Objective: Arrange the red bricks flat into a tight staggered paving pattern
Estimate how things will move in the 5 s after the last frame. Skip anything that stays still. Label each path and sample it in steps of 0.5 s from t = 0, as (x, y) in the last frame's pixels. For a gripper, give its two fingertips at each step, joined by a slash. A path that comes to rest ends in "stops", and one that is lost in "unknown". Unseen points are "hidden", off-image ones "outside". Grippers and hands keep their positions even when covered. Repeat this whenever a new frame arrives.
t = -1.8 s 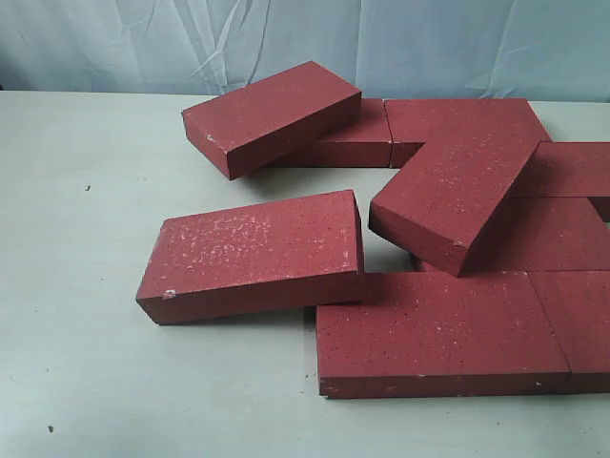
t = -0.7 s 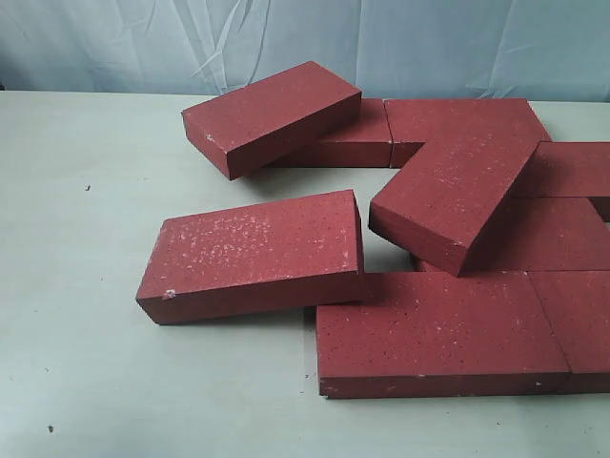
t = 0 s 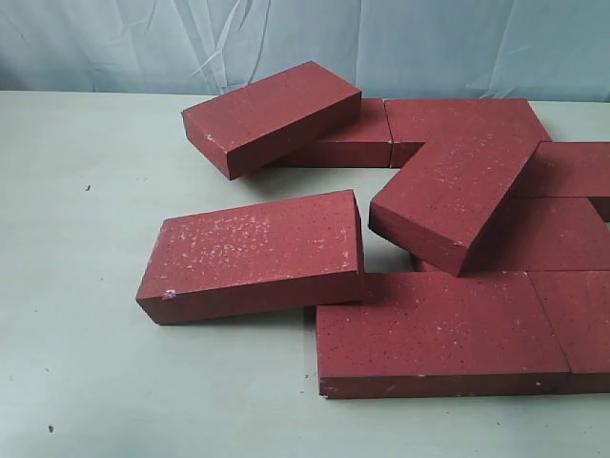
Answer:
red brick with white speckles: (254, 256) (254, 256) (254, 256) (254, 256) (254, 256) (254, 256) (254, 256) (254, 256) (249, 256) (215, 258) (194, 259)
robot's right gripper: outside outside outside outside outside outside (496, 252)/(496, 252) (420, 250)/(420, 250) (378, 255)/(378, 255) (316, 255)/(316, 255) (301, 238)/(301, 238)

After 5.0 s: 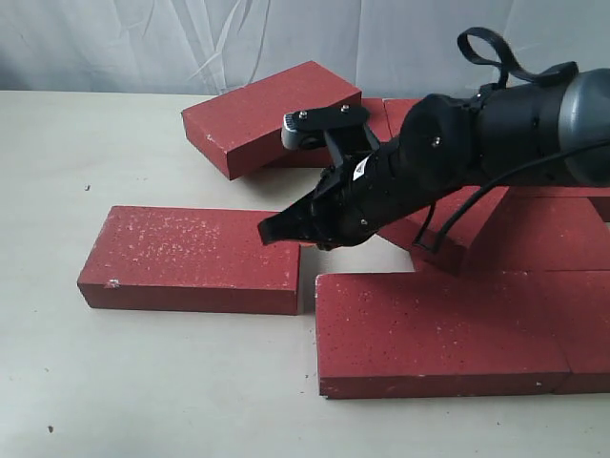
red brick: (454, 196) (455, 196) (465, 196) (479, 198) stops
robot's right gripper: (301, 238)/(301, 238) (343, 175)/(343, 175) (386, 193)/(386, 193) (429, 179)/(429, 179) (451, 179)/(451, 179) (383, 205)/(383, 205) (373, 256)/(373, 256) (356, 274)/(356, 274) (352, 261)/(352, 261) stops

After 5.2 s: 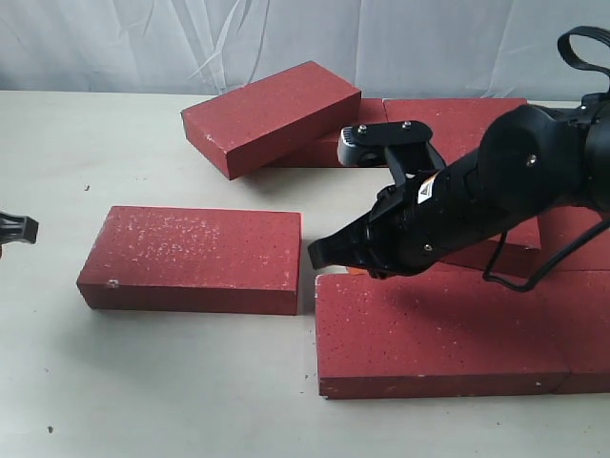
red brick with white speckles: (194, 259) (194, 259) (194, 258) (200, 251) (231, 237) (272, 226) (297, 212) (302, 201) (298, 193) (300, 192) (314, 188)
robot's left gripper: outside (48, 262)/(49, 262) (78, 279)/(79, 279) (91, 272)/(91, 272) (130, 252)/(130, 251) (181, 226)/(181, 226) (201, 215)/(201, 215) (207, 201)/(207, 201) (204, 200)/(205, 200) (205, 199)/(205, 199) (227, 198)/(227, 198)
robot's right gripper: (349, 265)/(349, 265) (327, 257)/(327, 257) (259, 307)/(259, 307) (262, 293)/(262, 293) (286, 278)/(286, 278) (313, 260)/(313, 260) (301, 245)/(301, 245) (289, 233)/(289, 233) (279, 220)/(279, 220) (280, 225)/(280, 225) (292, 229)/(292, 229)

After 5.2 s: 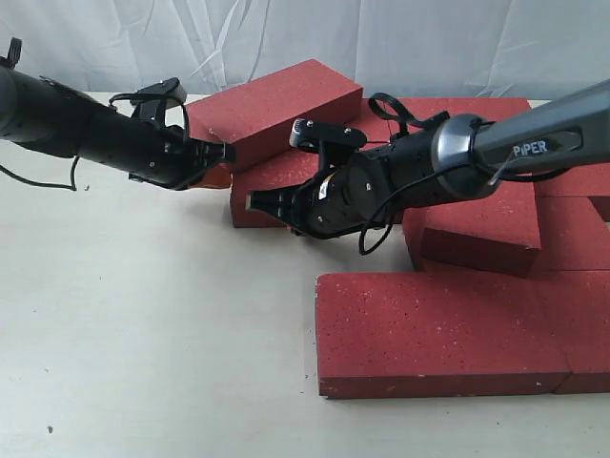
red brick with white speckles: (322, 186) (325, 185) (330, 182) (345, 182) (377, 182) (394, 182) (399, 182) stops
red brick: (479, 198) (479, 198) (479, 198) (486, 196) (516, 192) (533, 190) (533, 190) (533, 190) (533, 190) (533, 190) (496, 185)
robot's left gripper: (231, 183)/(231, 183) (235, 179)/(236, 179) (225, 188)/(225, 188) (258, 191)/(258, 191) (285, 188)/(286, 188) (312, 186)/(312, 186) (314, 185)/(314, 185) (315, 185)/(315, 185) (287, 156)/(287, 156) (230, 138)/(231, 138) (95, 107)/(95, 107)
robot's right gripper: (292, 226)/(292, 226) (301, 220)/(301, 220) (327, 211)/(327, 211) (395, 197)/(395, 197) (453, 174)/(453, 174) (479, 163)/(479, 163) (492, 147)/(492, 147) (479, 141)/(479, 141) (524, 148)/(524, 148) outside (559, 173)/(559, 173)

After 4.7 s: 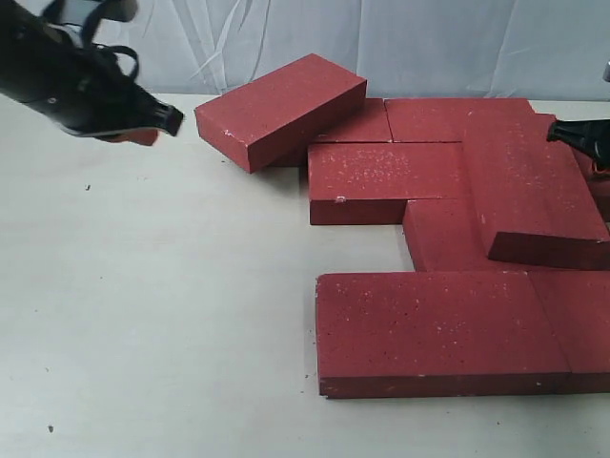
red brick: (533, 190) (472, 182) (352, 171) (339, 176) (339, 176) (341, 171) (343, 167) (313, 162) (229, 203) (204, 228) (194, 242)
robot's left gripper: (153, 134)/(154, 135) (96, 103)/(97, 103) (102, 101)/(102, 101) (105, 102)/(105, 102) (152, 158)/(152, 158) (236, 180)/(237, 180) (240, 184)/(241, 184) (204, 184)/(204, 184) (122, 215)/(123, 215) (104, 224)/(104, 224) (93, 227)/(94, 227)
robot's right gripper: (593, 180)/(593, 180) (518, 178)/(518, 178) (394, 197)/(394, 197) (407, 134)/(407, 134) (451, 117)/(451, 117) (441, 155)/(441, 155) (438, 140)/(438, 140) (413, 127)/(413, 127) (334, 180)/(334, 180) (310, 212)/(310, 212) (306, 232)/(306, 232)

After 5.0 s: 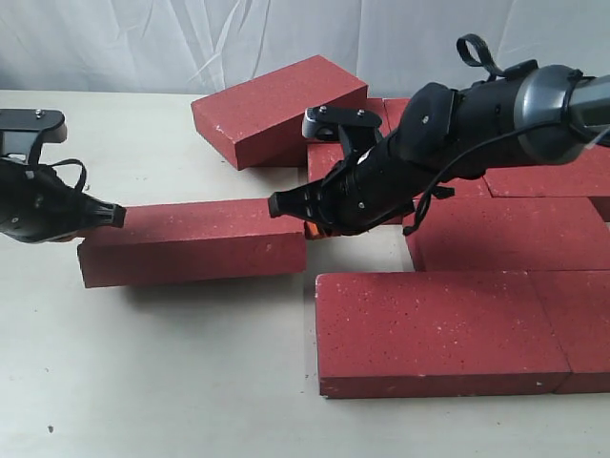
robot's left gripper: (93, 227)/(94, 227) (98, 250)/(99, 250) (95, 233)/(95, 233) (99, 241)/(99, 241) (99, 241)/(99, 241) (98, 237)/(98, 237) (97, 235)/(98, 235) (98, 240)/(99, 240) (101, 247)/(101, 247) (108, 245)/(109, 245) (109, 240)/(109, 241)
robot's right gripper: (306, 232)/(306, 232) (305, 237)/(305, 237) (309, 235)/(309, 235) (310, 258)/(310, 258) (305, 271)/(305, 271) (319, 243)/(319, 243) (312, 223)/(312, 223) (291, 249)/(291, 249) (305, 194)/(305, 194) (314, 211)/(314, 211) (299, 247)/(299, 247)

